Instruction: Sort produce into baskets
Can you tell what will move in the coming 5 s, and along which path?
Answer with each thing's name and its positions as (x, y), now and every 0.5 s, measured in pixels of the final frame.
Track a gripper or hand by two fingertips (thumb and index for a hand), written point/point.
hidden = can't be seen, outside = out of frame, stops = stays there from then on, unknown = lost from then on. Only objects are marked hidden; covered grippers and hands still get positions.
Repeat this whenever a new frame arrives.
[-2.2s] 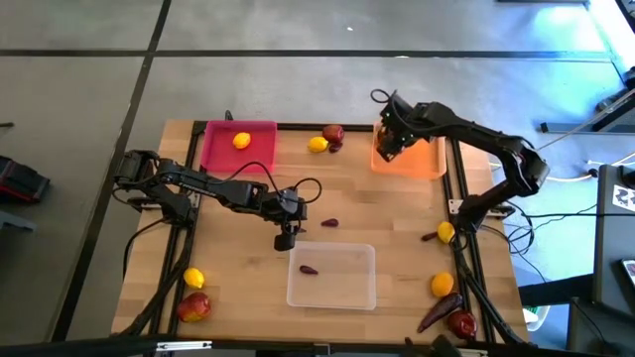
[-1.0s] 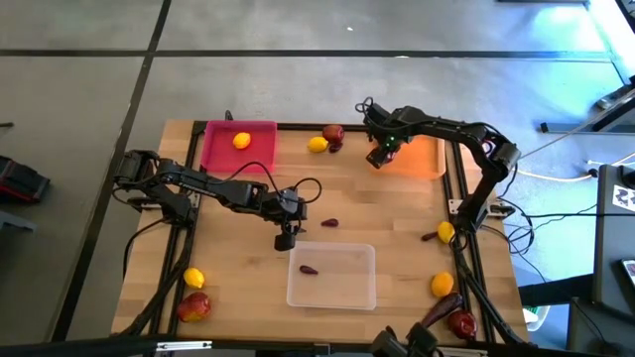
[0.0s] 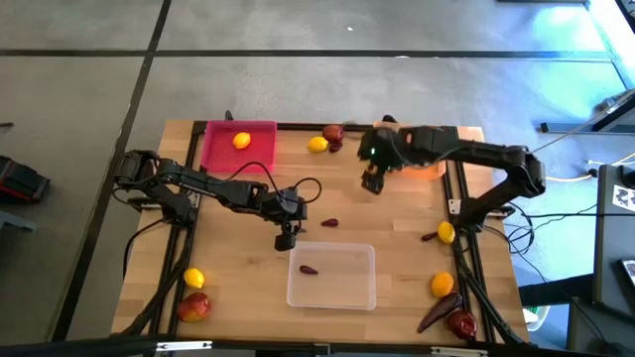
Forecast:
small purple eggplant: (329, 223) (329, 223) (329, 223) (329, 223) (332, 221) (334, 219) (338, 235) (342, 252) (346, 268) stops
robot's right gripper: (363, 177)/(371, 158) (341, 208)/(343, 187) (336, 219)/(338, 199) (333, 225)/(333, 213) (332, 221)/(332, 219) (339, 220)/(339, 219) (347, 257)/(346, 256) (348, 266)/(348, 265) (352, 271)/(352, 260) (379, 255)/(379, 242) (412, 238)/(414, 226)

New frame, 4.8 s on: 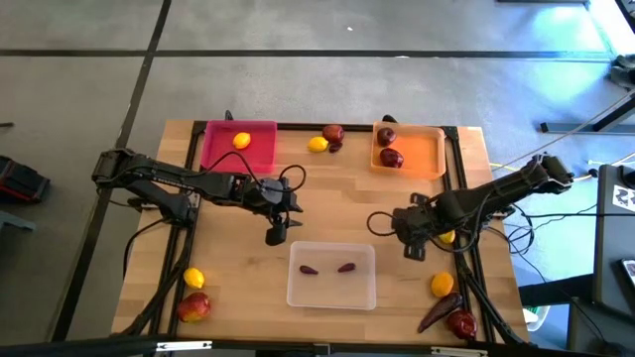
small purple eggplant: (430, 236) hidden hidden hidden hidden (353, 256) stops
robot's left gripper: (302, 212)/(302, 224) (302, 212)/(302, 224) (302, 212)/(302, 224) (302, 212)/(302, 224) (302, 212)/(301, 224) (302, 212)/(301, 224) (302, 212)/(301, 224) (305, 211)/(305, 223) (313, 174)/(316, 185) (309, 147)/(318, 162) (311, 136)/(319, 151)
robot's right gripper: (404, 239)/(406, 226) (423, 241)/(425, 229) (430, 241)/(431, 229) (425, 237)/(425, 236) (378, 240)/(378, 240) (353, 253)/(353, 252) (351, 260)/(351, 260) (358, 270)/(359, 259) (358, 254)/(360, 241) (357, 248)/(358, 235) (356, 245)/(358, 233)

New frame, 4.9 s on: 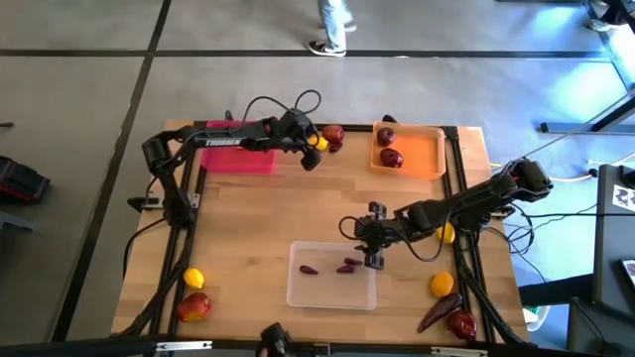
yellow lemon: (317, 144) (317, 144) (317, 144) (318, 144) (318, 138) (303, 120) (280, 119) (267, 128) (266, 135) (266, 140) (265, 141)
robot's left gripper: (311, 136)/(320, 151) (313, 134)/(321, 149) (312, 135)/(319, 150) (316, 140)/(320, 153) (317, 138)/(320, 148) (298, 114)/(303, 124) (270, 113)/(278, 122) (260, 133)/(268, 139) (261, 139)/(269, 145) (261, 140)/(271, 147) (258, 135)/(270, 144)

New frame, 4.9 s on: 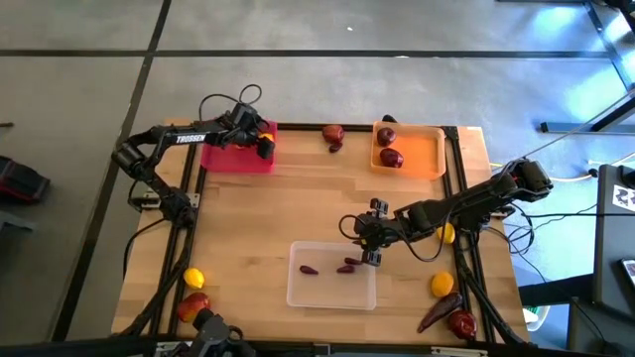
robot's left gripper: (258, 136)/(270, 144) (258, 124)/(271, 135) (292, 127)/(300, 143) (317, 137)/(323, 153) (332, 143)/(337, 159) (325, 149)/(333, 161) (323, 146)/(330, 157) (309, 138)/(315, 152) (300, 161)/(304, 175) (305, 168)/(309, 182) (305, 169)/(309, 183)
robot's right gripper: (355, 240)/(357, 228) (355, 240)/(357, 228) (355, 240)/(357, 228) (354, 239)/(355, 226) (355, 239)/(357, 226) (356, 239)/(358, 226) (356, 236)/(358, 224) (349, 201)/(354, 190) (338, 171)/(345, 162) (332, 153)/(349, 142) (331, 149)/(346, 140)

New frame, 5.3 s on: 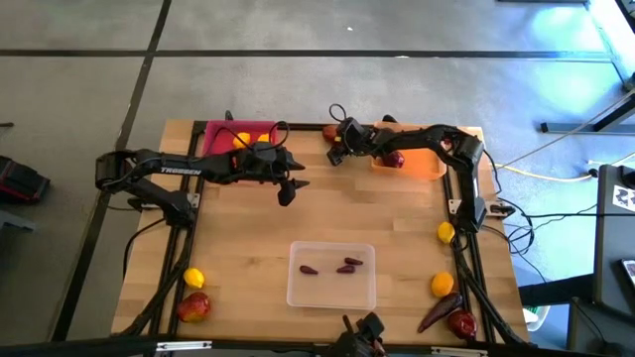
small purple eggplant: hidden hidden (334, 149) (329, 171) (326, 203) (330, 242) (335, 260) (335, 260) (333, 254) stops
hand on the left: outside outside outside outside outside outside (531, 119)/(529, 129) (434, 75)/(438, 83) (362, 82)/(368, 90) (269, 59)/(275, 67) (210, 85)/(216, 90)
robot's right gripper: (334, 150)/(346, 142) (339, 151)/(343, 146) (341, 149)/(341, 149) (336, 163)/(336, 162) (333, 204)/(333, 204) (340, 246)/(340, 245) (344, 260)/(344, 260) (345, 265)/(344, 256) (344, 236)/(342, 225) (342, 186)/(343, 175) (346, 152)/(350, 138)

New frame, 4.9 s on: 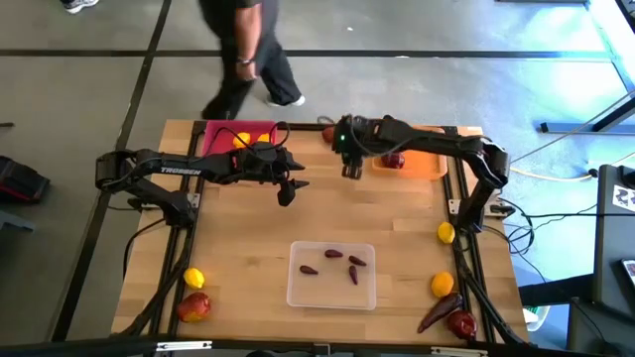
red apple: (333, 133) (333, 133) (333, 133) (333, 133) (332, 134) (340, 135) (360, 133) (381, 131) (399, 131) (408, 136) (405, 140)
hand on the right: outside (371, 345)/(379, 335) (372, 335)/(368, 312) (368, 325)/(365, 305) (365, 320)/(363, 303) (364, 319)/(363, 304) outside outside outside outside outside
hand on the left: (239, 77)/(246, 82) (91, 114)/(97, 122) (121, 101)/(135, 110) (62, 178)/(70, 187) outside outside outside outside outside outside outside
robot's right gripper: (346, 156)/(349, 144) (339, 145)/(343, 123) (338, 140)/(341, 122) (333, 139)/(337, 122) (334, 143)/(337, 126) (333, 140)/(335, 129) (344, 130)/(346, 120) (377, 129)/(382, 118) (408, 137)/(416, 130) (409, 142)/(418, 136) (405, 146)/(414, 140)

